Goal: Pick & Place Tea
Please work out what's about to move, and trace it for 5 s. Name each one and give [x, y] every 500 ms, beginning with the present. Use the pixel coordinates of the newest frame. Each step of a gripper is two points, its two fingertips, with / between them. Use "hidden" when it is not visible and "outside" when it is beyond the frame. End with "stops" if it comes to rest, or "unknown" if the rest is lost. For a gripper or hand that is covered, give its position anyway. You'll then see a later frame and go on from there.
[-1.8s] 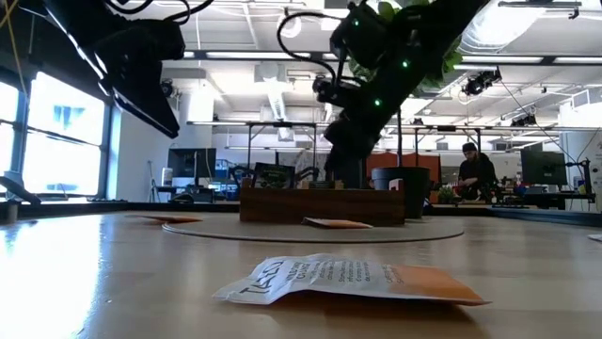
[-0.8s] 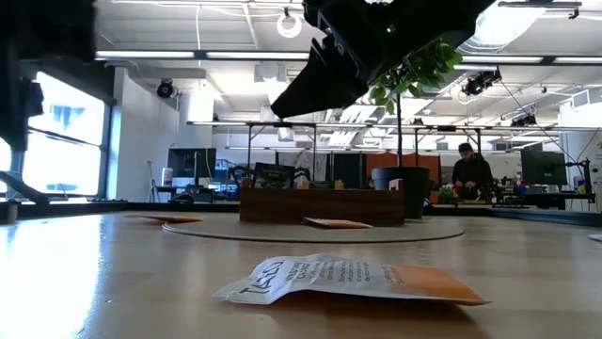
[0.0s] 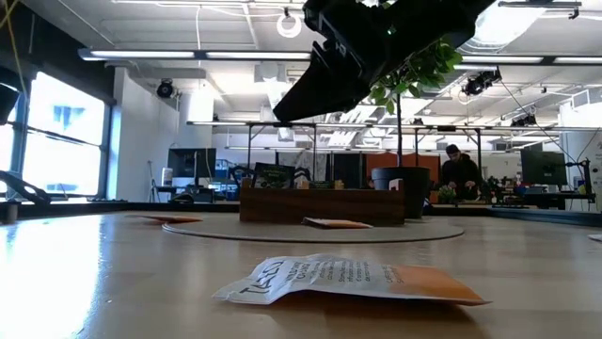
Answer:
yellow and orange tea packet: hidden hidden [17, 214] [134, 180] [268, 145] [308, 139] [311, 148] [314, 158] [314, 159] [315, 166] [318, 176]
robot's left gripper: outside outside outside [123, 158]/[123, 158] [257, 119]/[257, 119] [294, 145]/[294, 145] [294, 153]/[294, 153] [307, 150]/[307, 150] [305, 130]/[305, 130] [304, 145]/[304, 145] [309, 157]/[309, 157]
robot's right gripper: [277, 113]/[280, 117] [275, 113]/[278, 118] [269, 105]/[274, 110] [269, 103]/[273, 108] [350, 180]/[352, 177] [413, 198]/[416, 192] [428, 196]/[429, 190] [438, 195]/[438, 188] [443, 194]/[443, 187] stops

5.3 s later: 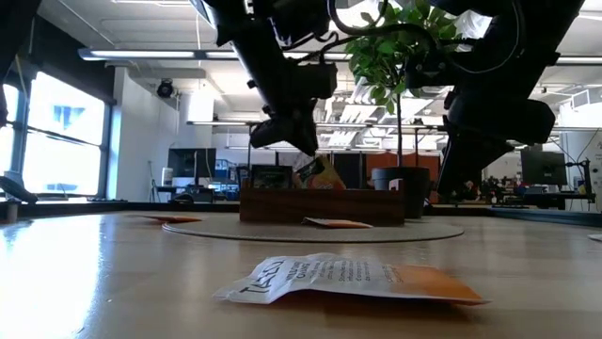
white and orange Tazo tea packet: [598, 237] [598, 237] [598, 237] [598, 237] [598, 237] [598, 237] [598, 239] [482, 190] [366, 141] [368, 161] [366, 180]
robot's left gripper: [314, 150]/[312, 155] [307, 117]/[307, 126] [217, 106]/[215, 111] [194, 114]/[194, 116] [184, 140]/[183, 141] stops
robot's right gripper: [444, 192]/[443, 185] [445, 192]/[445, 185] [478, 192]/[476, 184] [530, 131]/[521, 134] [583, 135]/[577, 137] outside outside [585, 229]/[585, 229] [376, 132]/[376, 132] [374, 152]/[375, 152] [376, 172]/[377, 173]

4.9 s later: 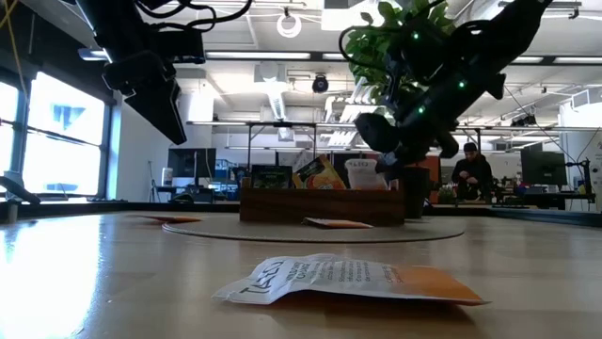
white and orange Tazo tea packet: [367, 178] [364, 186] [364, 186] [363, 186] [360, 186] [357, 186] [354, 186] [353, 186] [353, 186] [354, 186] [365, 186]
white and orange Tazo tea packet: [337, 223] [337, 223] [337, 223] [337, 224] [340, 217] [346, 200] [351, 182] [354, 180] [356, 189] [357, 190] [368, 189]
robot's right gripper: [377, 172]/[377, 172] [360, 165]/[368, 166] [331, 155]/[338, 160] [337, 214]/[347, 216] [341, 229]/[349, 229] [332, 190]/[332, 191] [361, 142]/[361, 142] [361, 167]/[362, 167] [352, 157]/[361, 152] [340, 166]/[348, 166] [353, 168]/[361, 165]

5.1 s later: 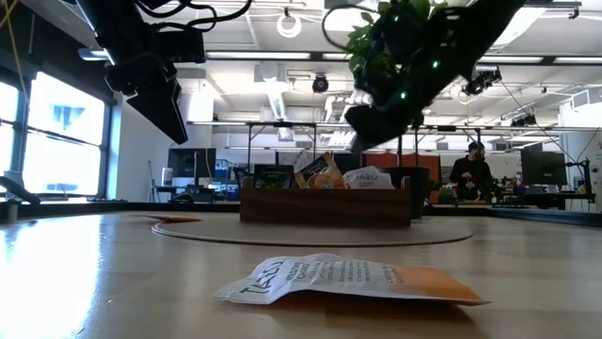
robot's left gripper: [186, 139]/[184, 141] [185, 139]/[183, 141] [197, 134]/[196, 134] [224, 116]/[226, 113] stops
robot's right gripper: [352, 155]/[360, 152] [349, 97]/[350, 104] outside outside outside outside outside outside outside outside [564, 238]/[560, 237]

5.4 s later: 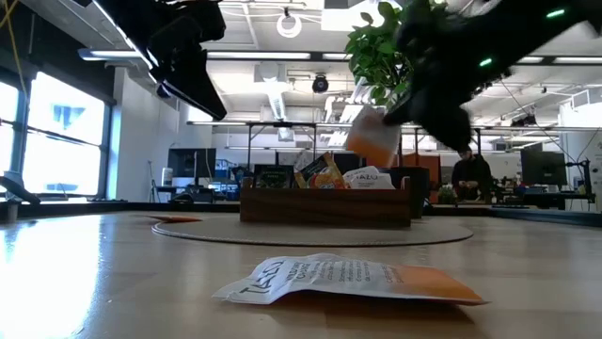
white and orange Tazo tea packet: [373, 137] [370, 160] [378, 180] [376, 188] stops
robot's left gripper: [223, 117]/[225, 115] [221, 118]/[222, 116] [222, 118]/[222, 116] [222, 118]/[222, 116] [222, 118]/[222, 116] [222, 118]/[222, 117] [220, 119]/[221, 117] [170, 146]/[168, 147] [137, 147]/[138, 147] [140, 204]/[147, 201] [139, 211]/[148, 208]
robot's right gripper: [389, 120]/[389, 119] [374, 149]/[374, 149] [382, 163]/[381, 159] [367, 172]/[368, 161] [362, 176]/[362, 173] [380, 157]/[380, 154] [361, 133]/[361, 133] [346, 88]/[346, 88] stops

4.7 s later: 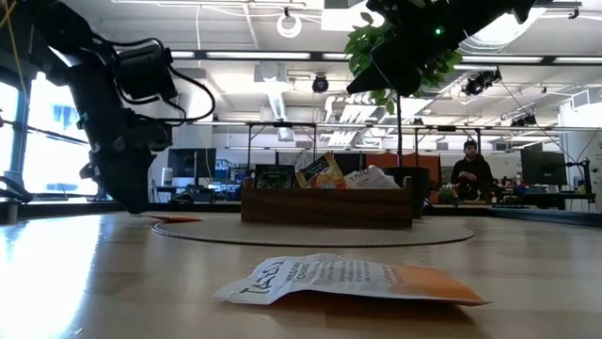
white and orange Tazo tea packet: [167, 218] [167, 218] [171, 218] [173, 218] [170, 217] [206, 184] [261, 139] [330, 130] [371, 154] [361, 165] [363, 167]
robot's left gripper: [136, 212]/[144, 209] [136, 215]/[145, 213] [142, 216]/[151, 213] [147, 216]/[156, 214] [150, 223]/[153, 223] [182, 202]/[182, 202] [252, 131]/[252, 131] [319, 120]/[319, 120] [358, 138]/[358, 138] [351, 156]/[351, 156] [357, 153]/[357, 153]
robot's right gripper: [348, 92]/[349, 91] [348, 92]/[348, 91] [348, 92]/[348, 91] [348, 92]/[348, 91] [348, 92]/[348, 91] [348, 92]/[348, 91] [348, 92]/[348, 92] [407, 75]/[407, 75] [446, 88]/[446, 88] stops

